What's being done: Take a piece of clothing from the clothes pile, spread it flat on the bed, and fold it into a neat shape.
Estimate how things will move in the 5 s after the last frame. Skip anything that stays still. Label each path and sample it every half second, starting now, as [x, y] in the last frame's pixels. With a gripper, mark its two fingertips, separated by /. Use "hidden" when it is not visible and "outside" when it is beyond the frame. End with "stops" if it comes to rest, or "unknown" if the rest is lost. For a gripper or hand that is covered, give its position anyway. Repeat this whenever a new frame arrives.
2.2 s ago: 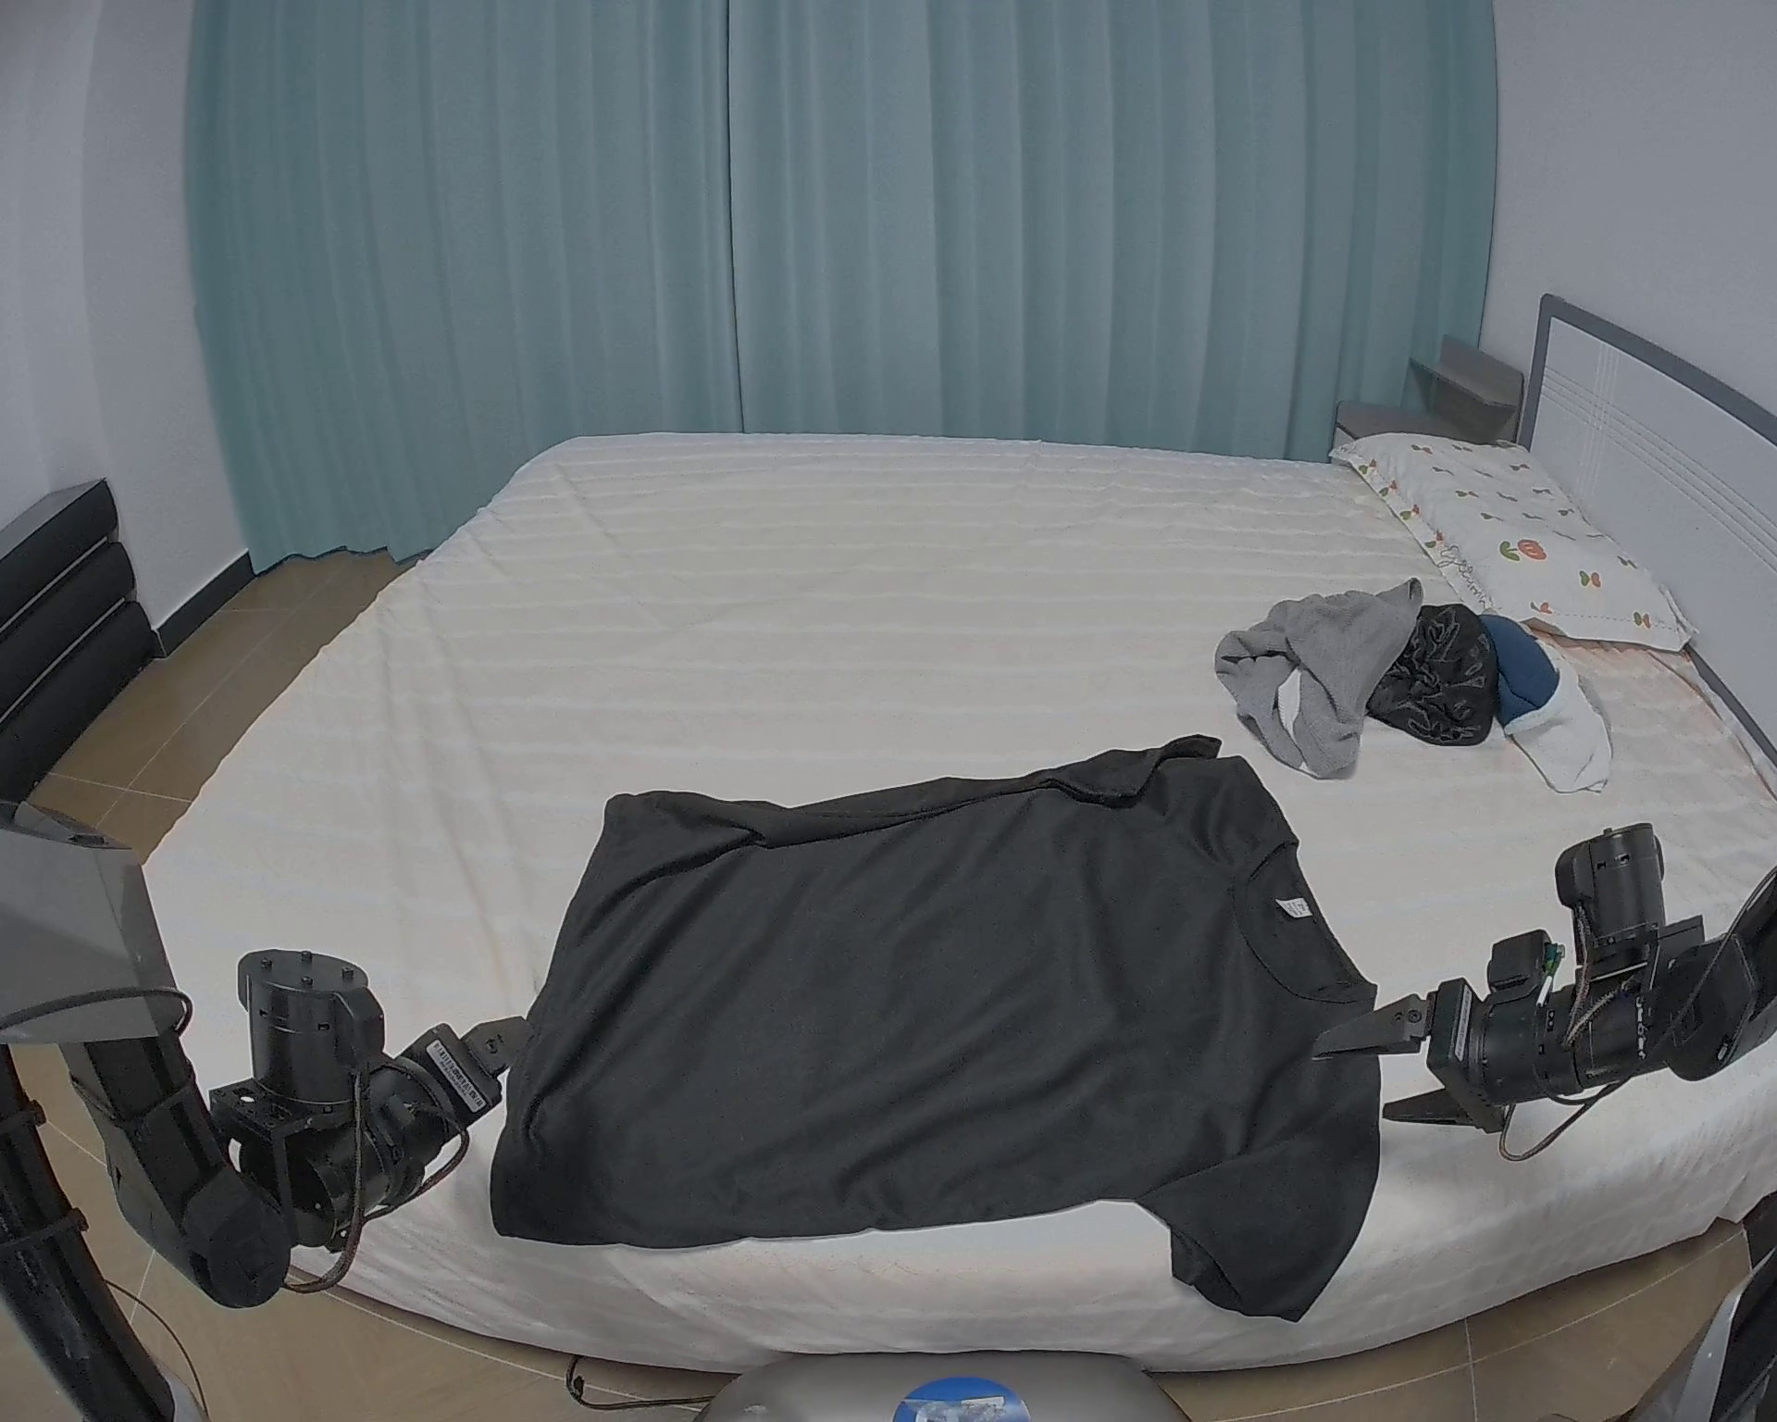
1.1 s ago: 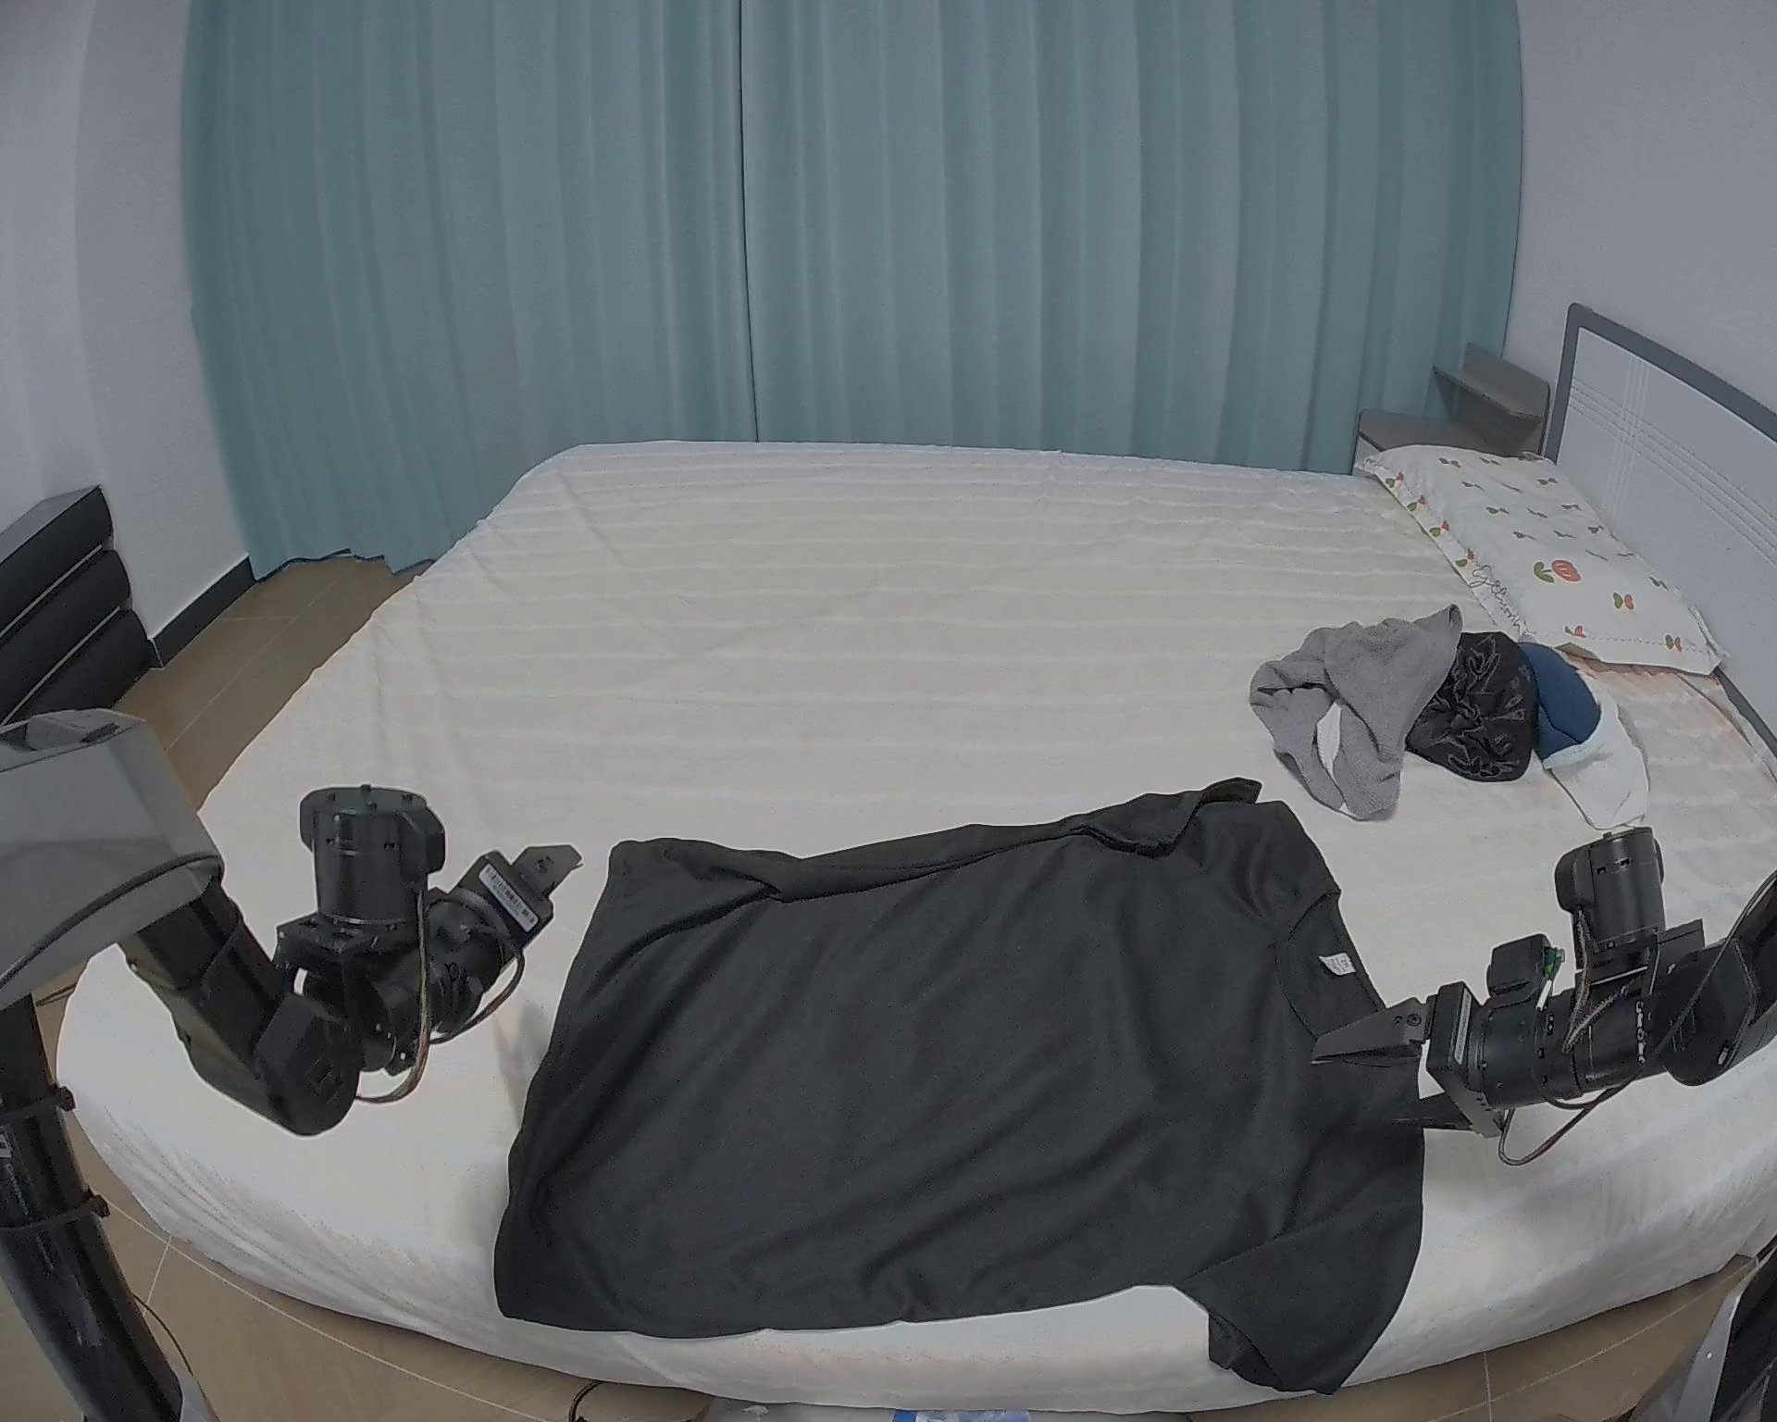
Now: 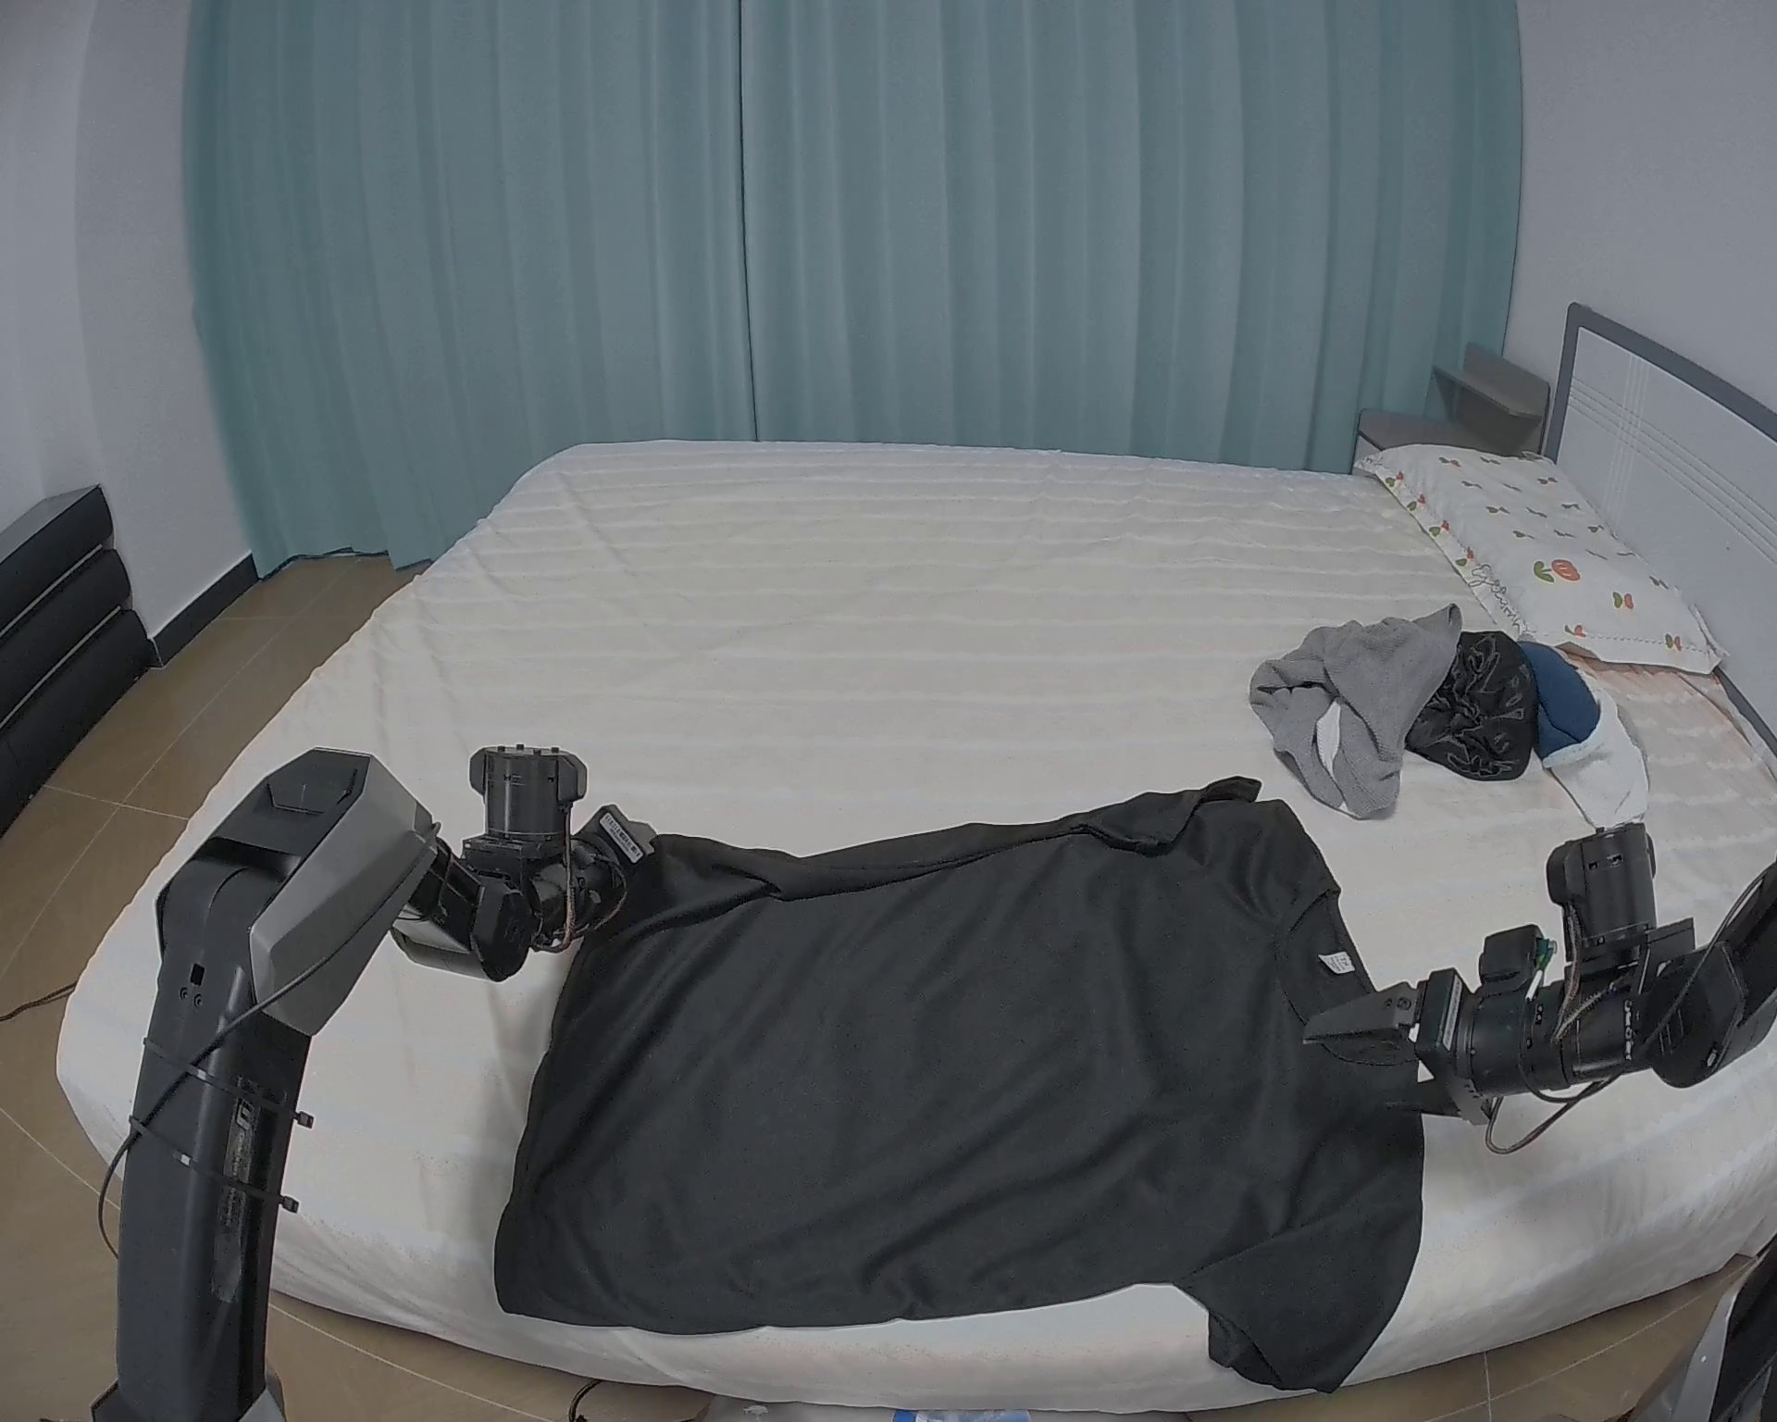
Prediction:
black T-shirt: [989, 1083] [977, 1072] [974, 1064] [971, 1056] [970, 1050] [975, 1050] [979, 1050] [980, 1050] [980, 1050] [981, 1041] [982, 1019]
robot's left gripper: [609, 882]/[652, 839] [589, 829]/[593, 825] [567, 778]/[571, 774] [569, 767]/[573, 763] [567, 763]/[571, 759] [573, 776]/[576, 772] [569, 809]/[597, 777] [514, 831]/[578, 754] [458, 907]/[528, 820] [453, 1070]/[524, 973] [478, 1139]/[552, 1051]
robot's right gripper: [1310, 1031]/[1376, 1095] [1300, 835]/[1368, 911] [1245, 751]/[1314, 812] [1248, 794]/[1262, 803] [1283, 739]/[1287, 742] [1298, 741]/[1301, 744] [1266, 752]/[1317, 799] [1299, 772]/[1356, 842] [1353, 847]/[1410, 927] [1379, 988]/[1435, 1065] [1376, 1026]/[1432, 1100]

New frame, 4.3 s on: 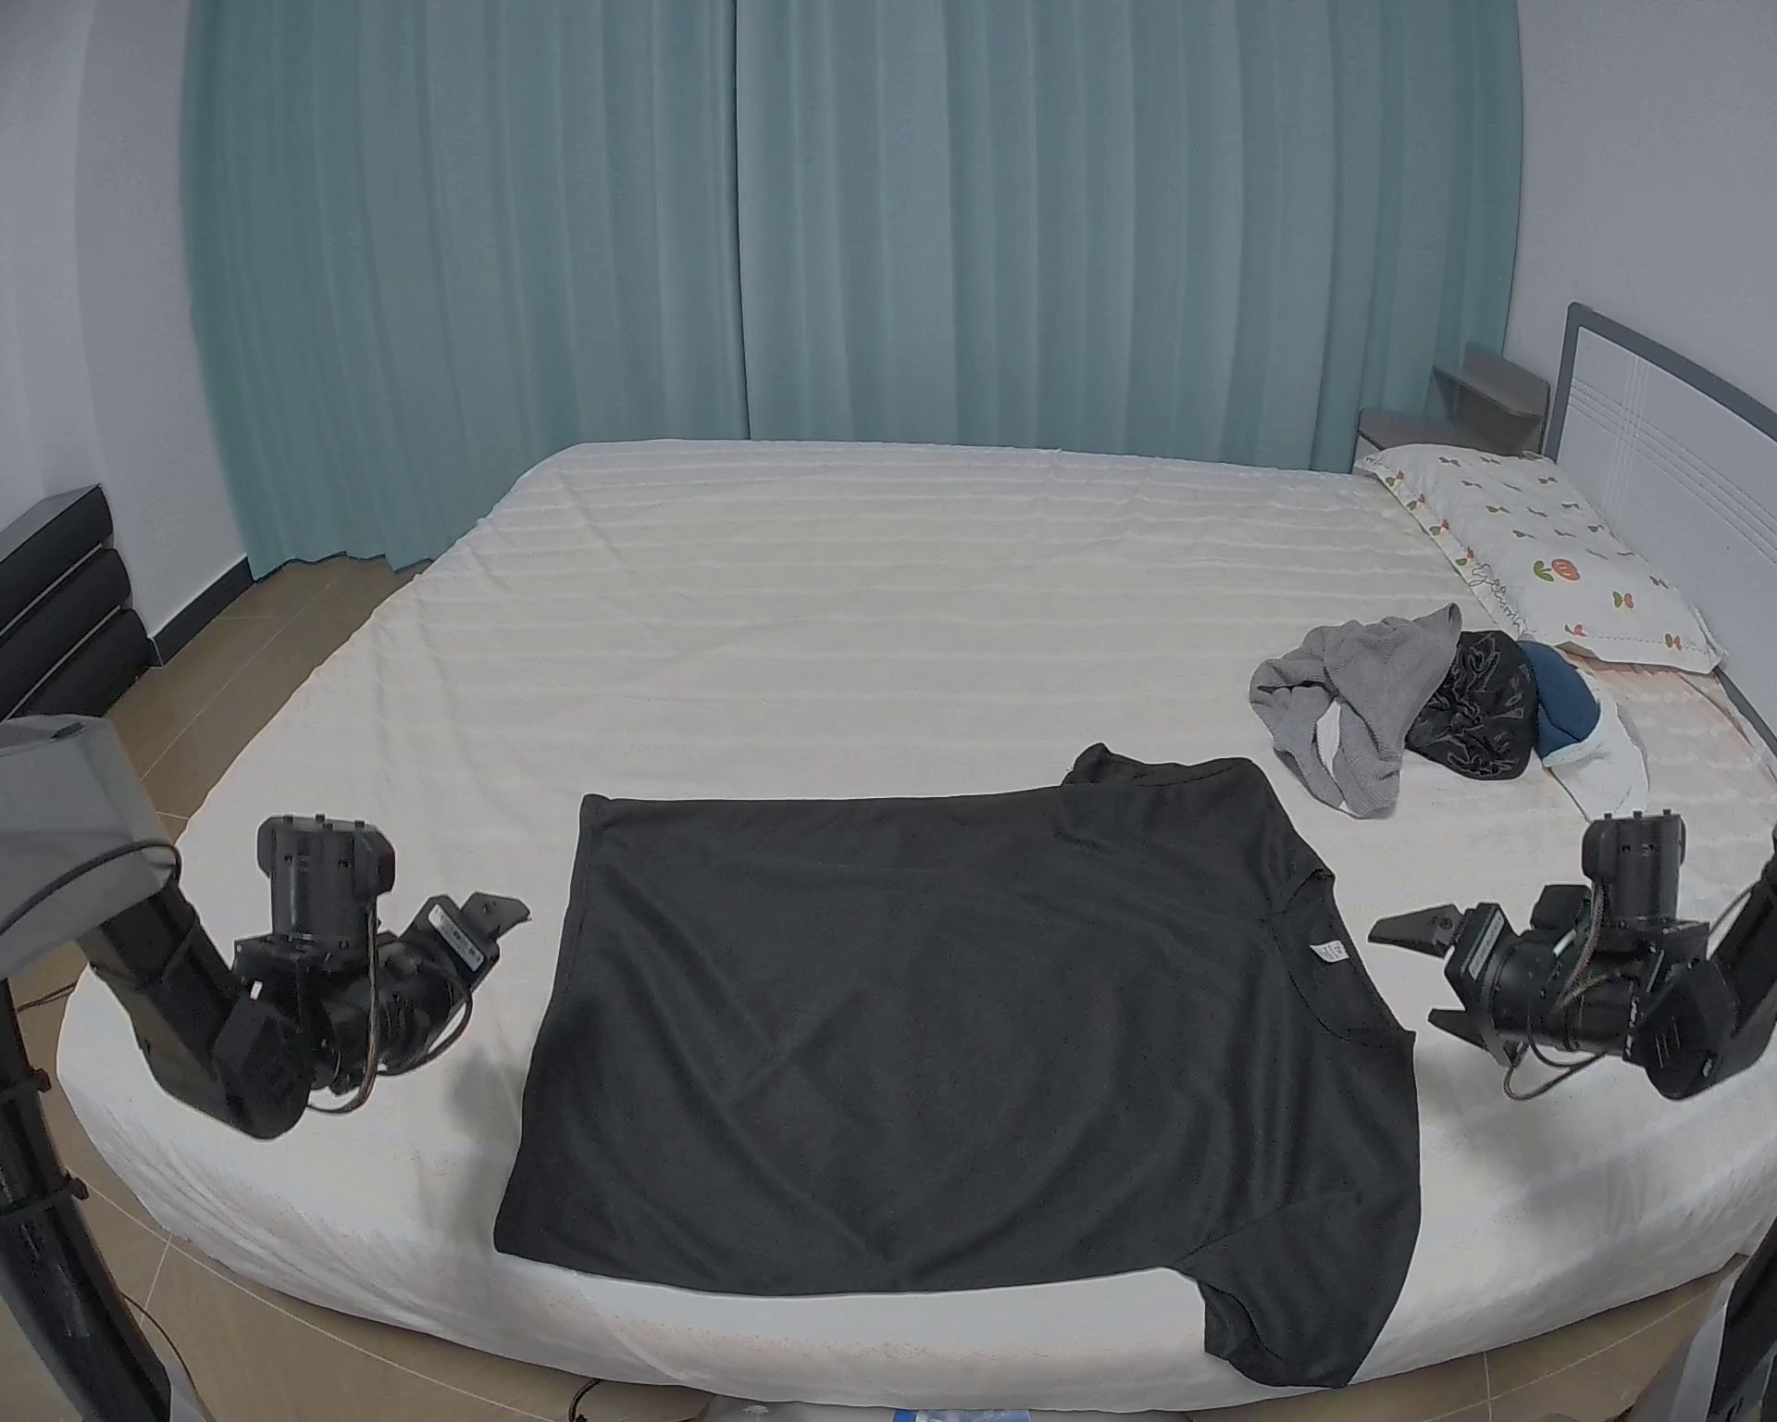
black T-shirt: [980, 1050] [981, 1028] [982, 1006] [982, 989] stops
robot's left gripper: [448, 1006]/[522, 915] [460, 1133]/[534, 1041] [494, 1153]/[576, 1076] [535, 1160]/[546, 1151] [520, 1162]/[525, 1157] [519, 1158]/[524, 1154] [516, 1154]/[521, 1149] stops
robot's right gripper: [1376, 929]/[1433, 1010] [1378, 1012]/[1433, 1087] [1373, 1035]/[1429, 1108] [1365, 1054]/[1425, 1124] [1324, 1184]/[1400, 1219] [1317, 1145]/[1383, 1182] [1370, 1115]/[1374, 1118] [1355, 1056]/[1362, 1062] [1339, 1054]/[1385, 1099] [1320, 1119]/[1372, 1152] [1372, 1140]/[1375, 1142]

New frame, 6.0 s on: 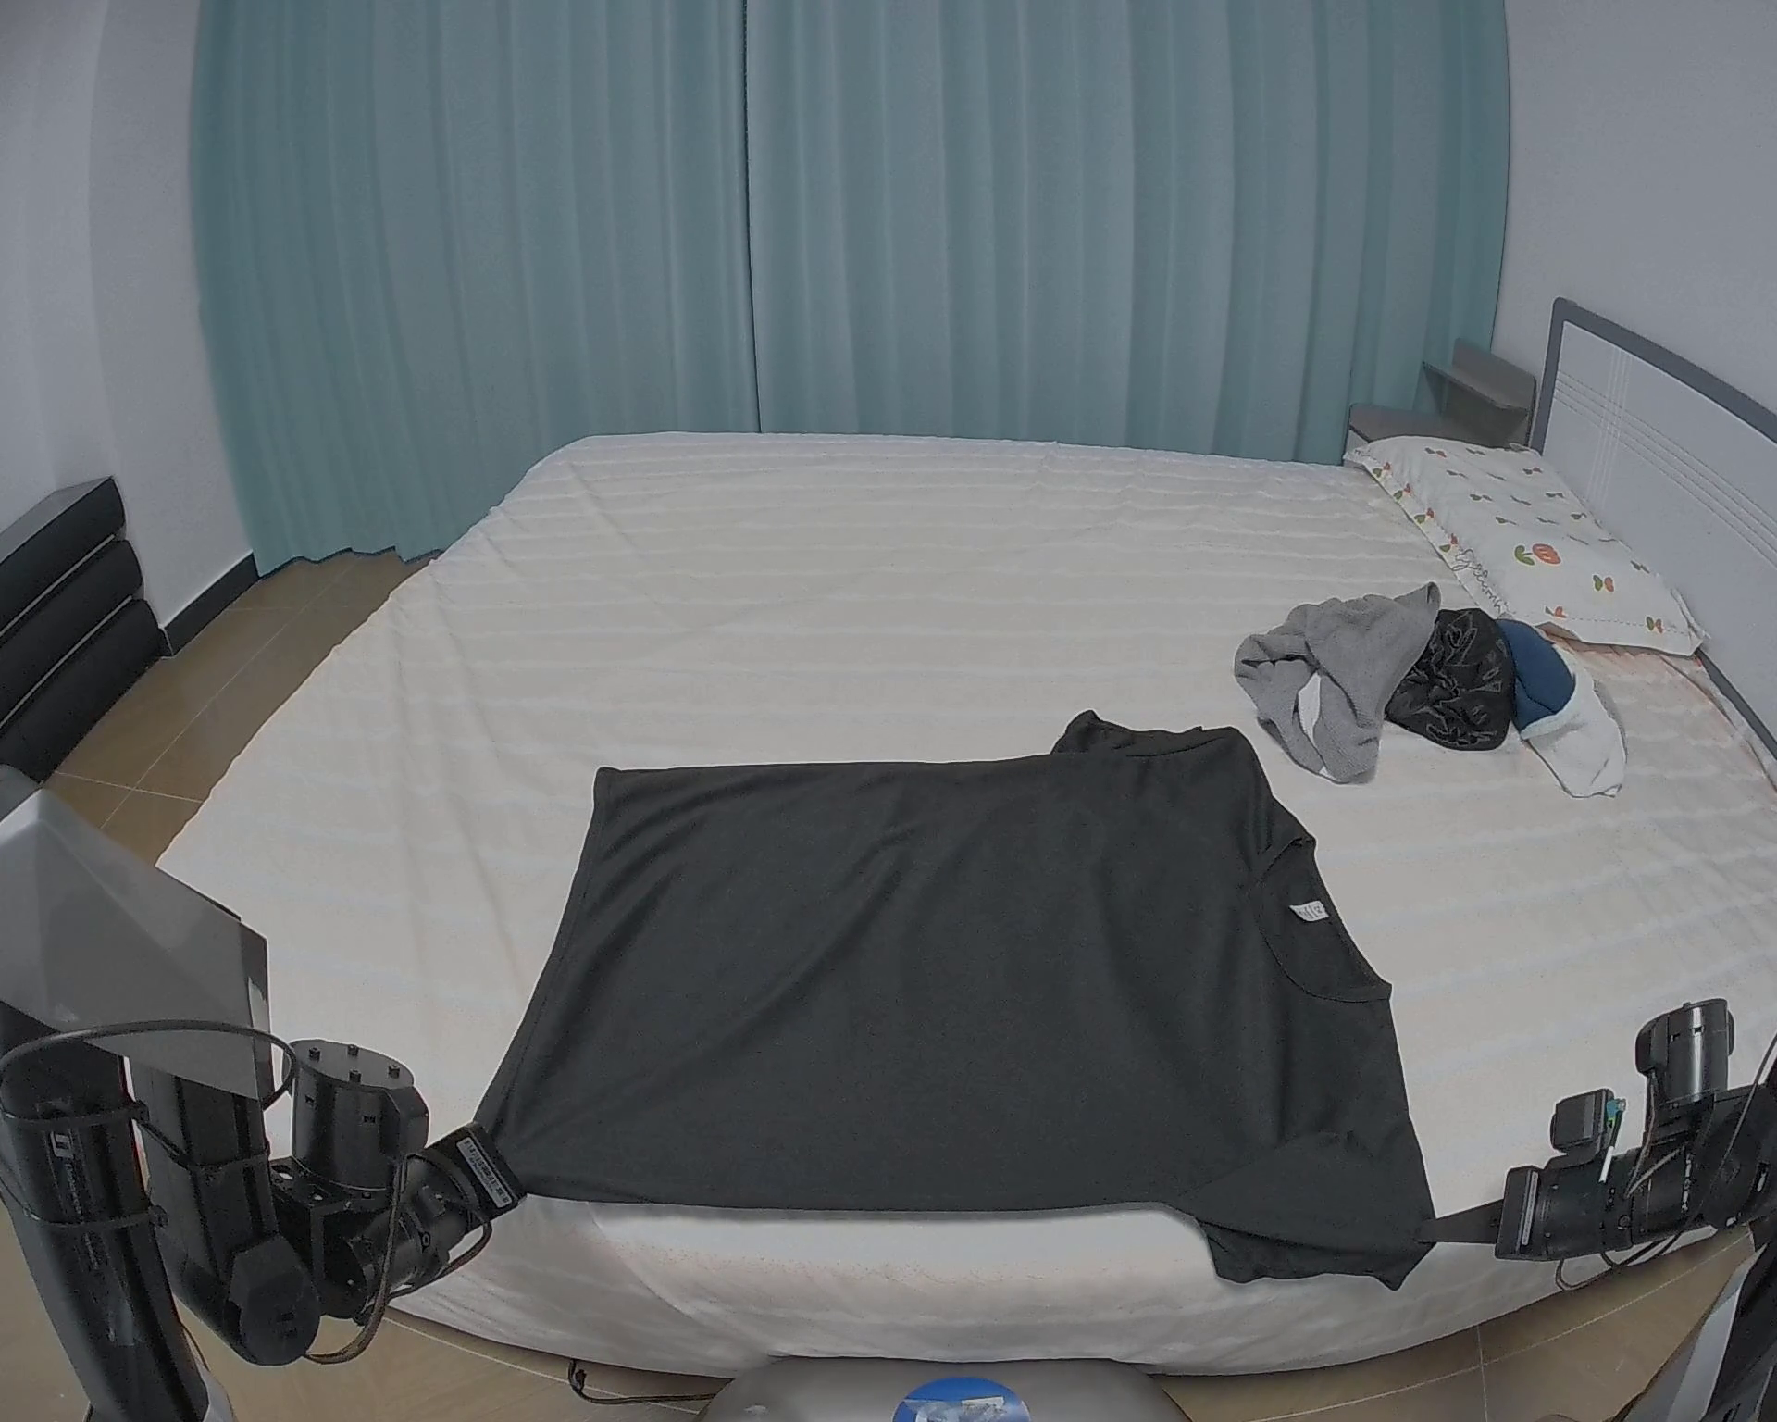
black T-shirt: [975, 997] [980, 1023] [985, 1047] [989, 1069] [995, 1084] [999, 1061] [1001, 1023] [997, 1014] stops
robot's left gripper: [483, 1164]/[490, 1161] [489, 1213]/[496, 1211] [471, 1251]/[478, 1250] [468, 1275]/[476, 1274] [455, 1293]/[463, 1292] [462, 1213]/[470, 1212] [445, 1119]/[451, 1116] [430, 1155]/[437, 1153] [467, 1105]/[474, 1102] [482, 1091]/[489, 1088] [473, 1071]/[480, 1068]
robot's right gripper: [1420, 1230]/[1424, 1230] [1434, 1253]/[1437, 1253] [1443, 1285]/[1447, 1285] [1447, 1315]/[1451, 1314] [1453, 1369]/[1457, 1368] [1476, 1273]/[1479, 1273] [1481, 1161]/[1485, 1161] [1484, 1088]/[1488, 1088] [1465, 1053]/[1469, 1054] [1443, 1022]/[1447, 1024] [1428, 1007]/[1432, 1008]

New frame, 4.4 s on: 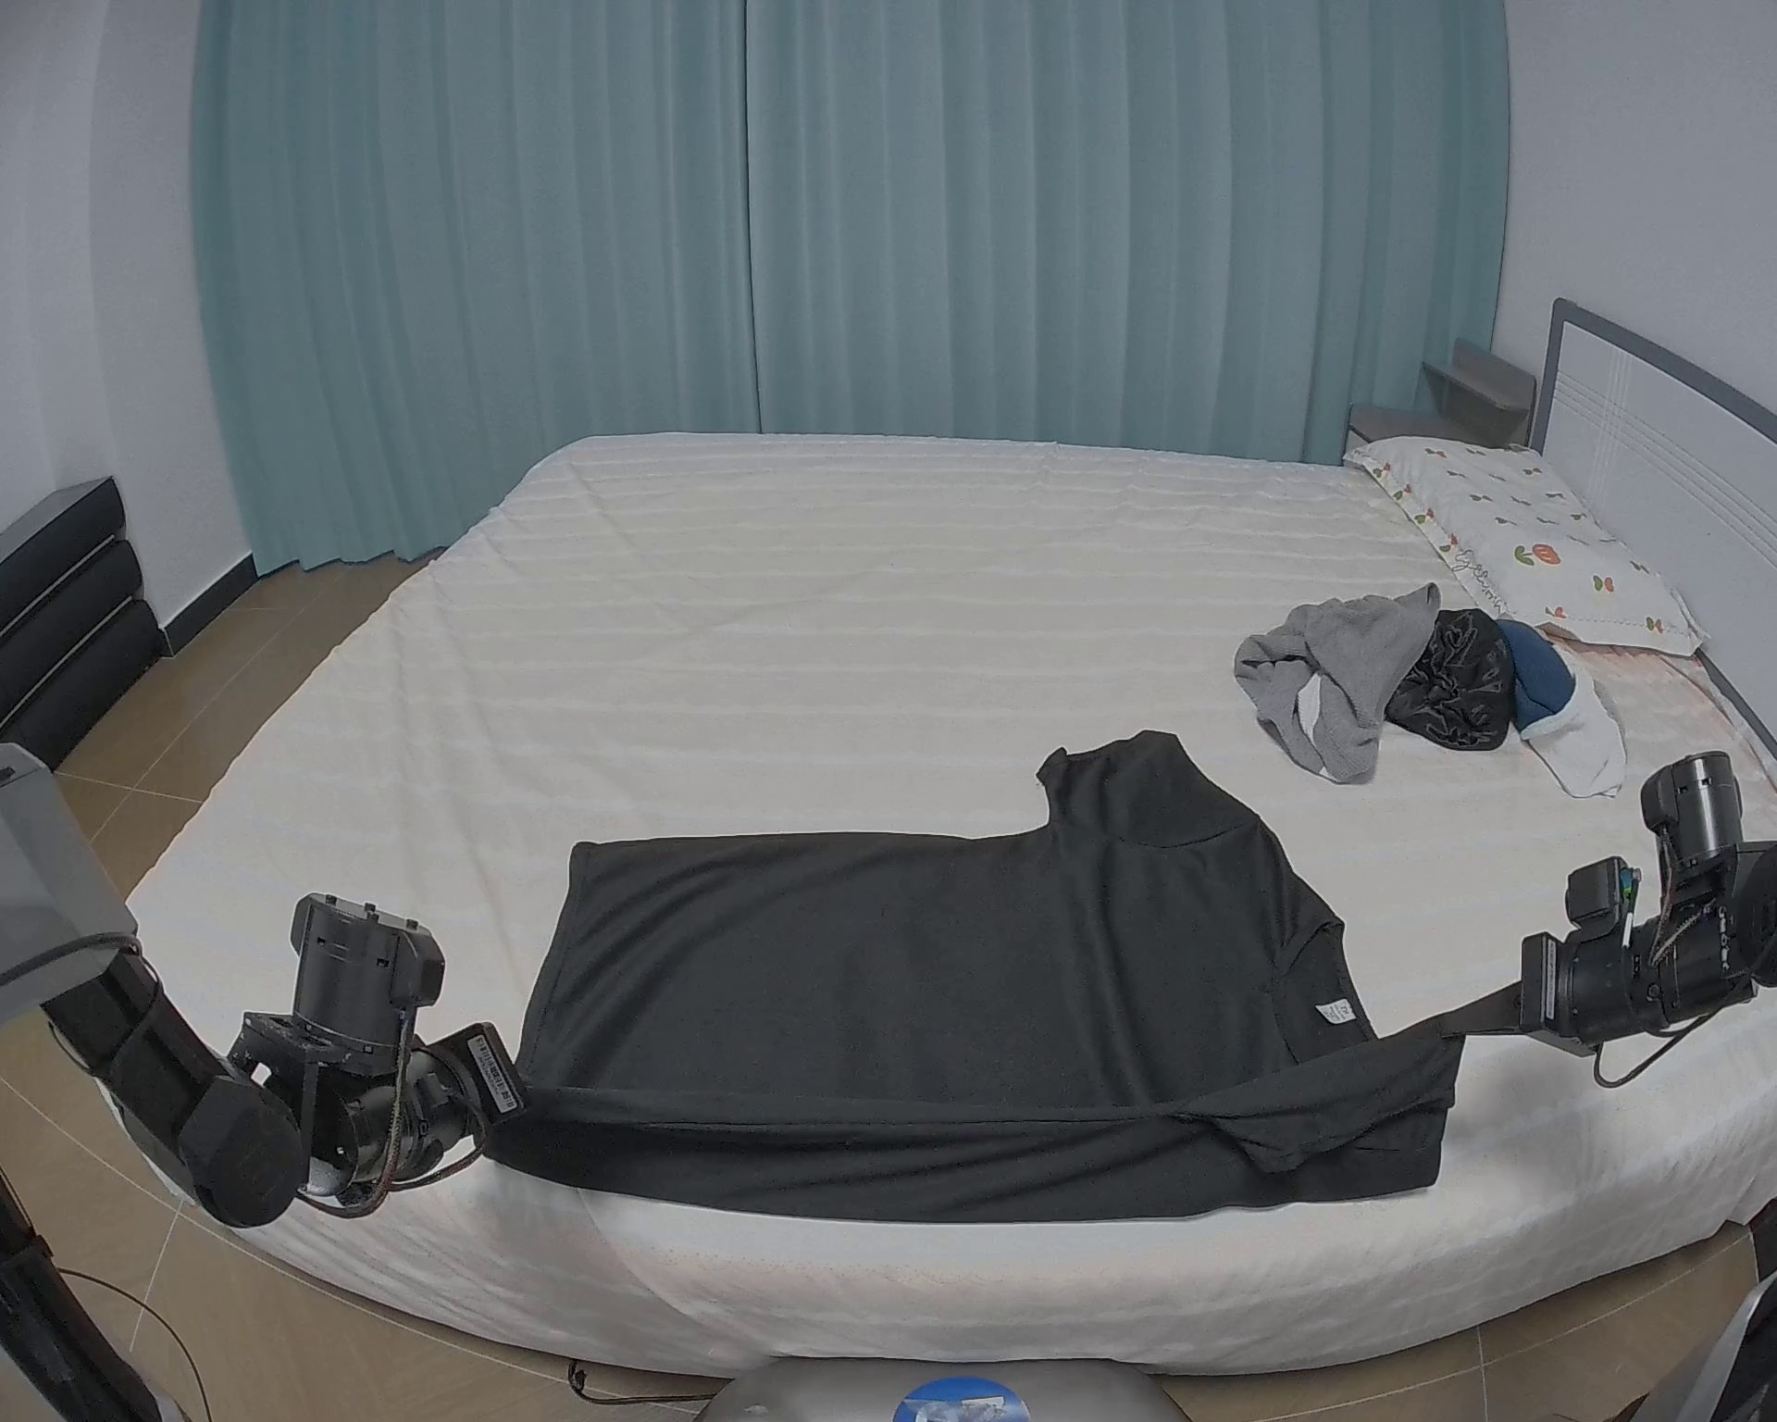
robot's left gripper: [484, 1085]/[491, 1082] [473, 1074]/[480, 1070] [496, 1060]/[504, 1057] [525, 1046]/[532, 1043] [496, 1072]/[602, 1018] [472, 1085]/[560, 1004] [478, 1113]/[554, 1020] [479, 1123]/[554, 1031] stops
robot's right gripper: [1447, 1023]/[1451, 1025] [1431, 1009]/[1435, 1011] [1405, 996]/[1409, 998] [1374, 999]/[1378, 1001] [1329, 979]/[1400, 1027] [1320, 978]/[1388, 1050] [1255, 1044]/[1323, 1123] [1266, 1030]/[1329, 1110] [1272, 1029]/[1335, 1106] [1278, 1028]/[1328, 1101] [1302, 1076]/[1305, 1080]

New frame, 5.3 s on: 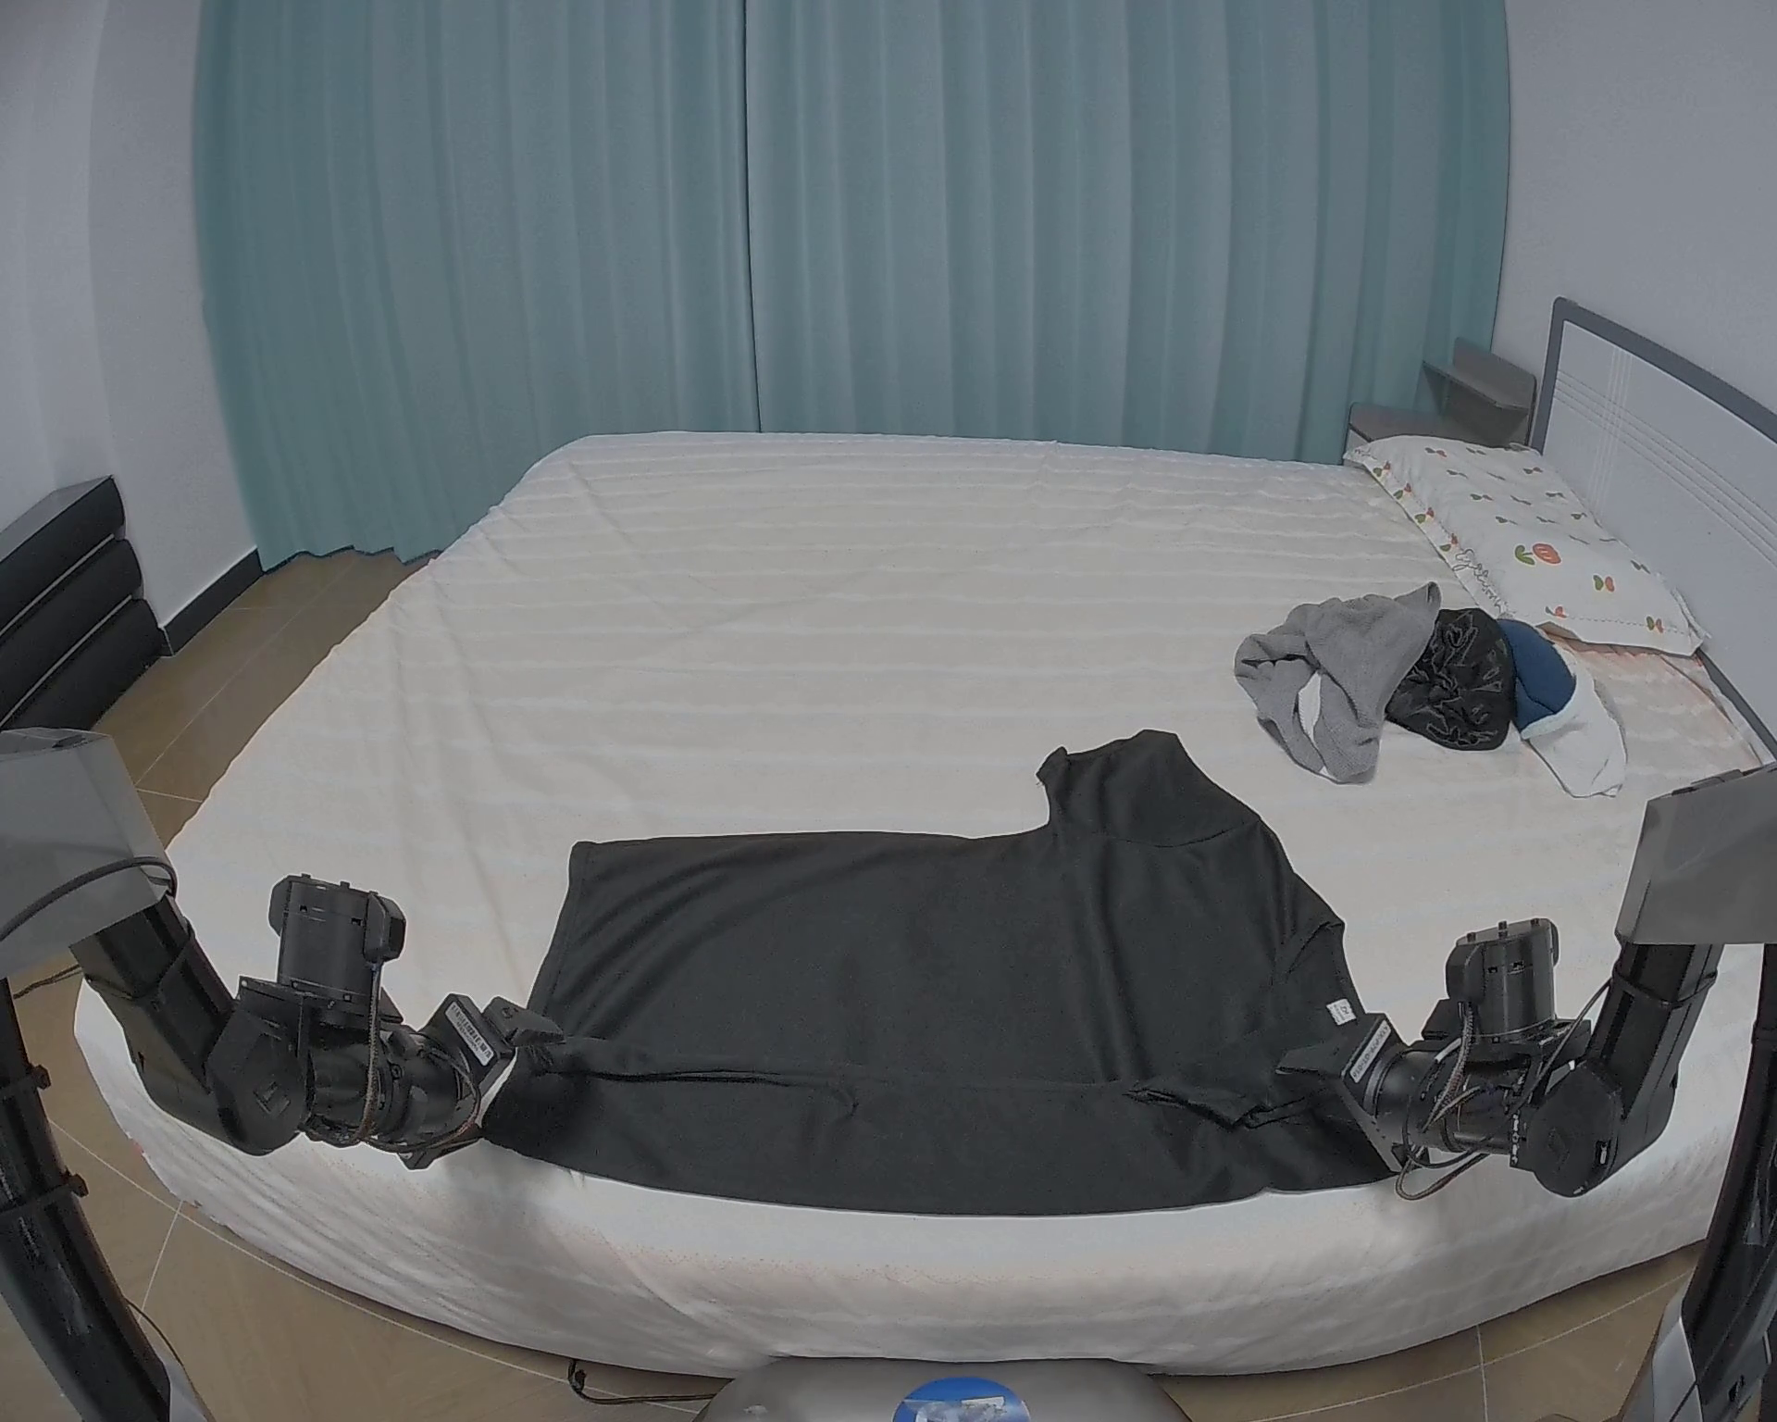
robot's left gripper: [481, 1132]/[557, 1041] [482, 1135]/[558, 1044] [481, 1134]/[557, 1044] [480, 1134]/[557, 1043] [482, 1140]/[559, 1050] [482, 1141]/[559, 1051] [478, 1122]/[553, 1030] [478, 1121]/[552, 1029] [478, 1120]/[552, 1028] [474, 1118]/[547, 1026] [468, 1096]/[538, 1001]
robot's right gripper: [1287, 1061]/[1320, 1103] [1278, 1012]/[1329, 1102] [1305, 1065]/[1308, 1069] [1309, 1068]/[1312, 1073] [1321, 1111]/[1325, 1116] [1310, 1086]/[1375, 1167] [1309, 1014]/[1373, 1087] [1288, 1024]/[1356, 1080] [1331, 1030]/[1334, 1033] [1345, 1005]/[1348, 1009] [1322, 959]/[1373, 1034]

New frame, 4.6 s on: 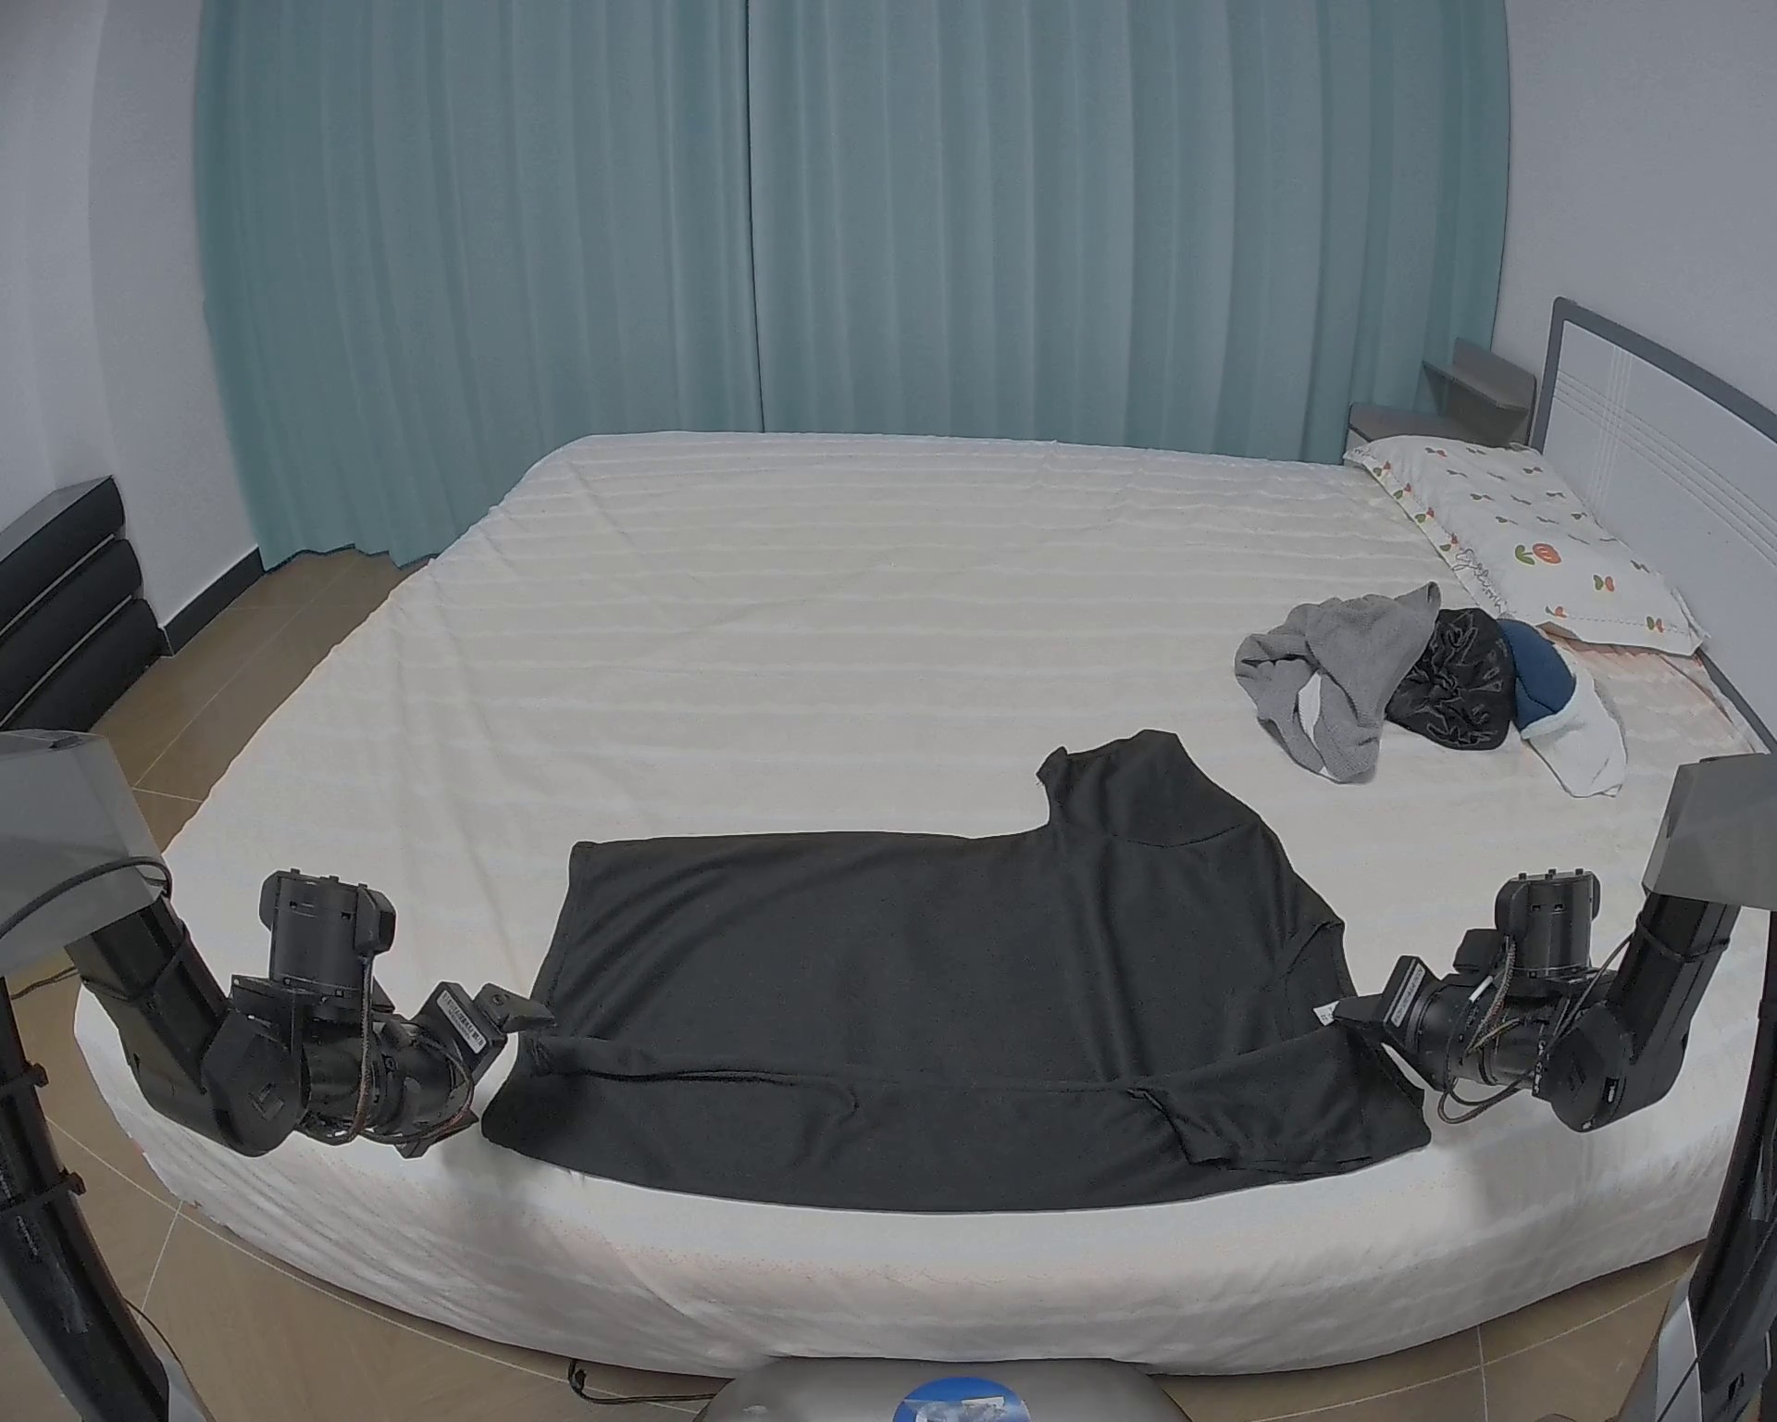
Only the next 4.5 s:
black T-shirt: [980, 1005] [980, 1005] [980, 1039] stops
robot's left gripper: [472, 1116]/[545, 1024] [469, 1096]/[537, 1000] [469, 1095]/[538, 999] [538, 1117]/[622, 1026] [552, 1073]/[639, 987] [485, 999]/[555, 903] [504, 1053]/[586, 972] [527, 1075]/[607, 1010] [546, 1055]/[552, 1051] [517, 1048]/[523, 1043]
robot's right gripper: [1339, 1006]/[1350, 1016] [1332, 953]/[1380, 1030] [1338, 953]/[1385, 1032] [1329, 964]/[1377, 1042] [1325, 968]/[1374, 1046] [1324, 969]/[1374, 1047] [1323, 973]/[1373, 1050] [1323, 977]/[1373, 1053] [1333, 951]/[1383, 1025] [1310, 983]/[1374, 1027]

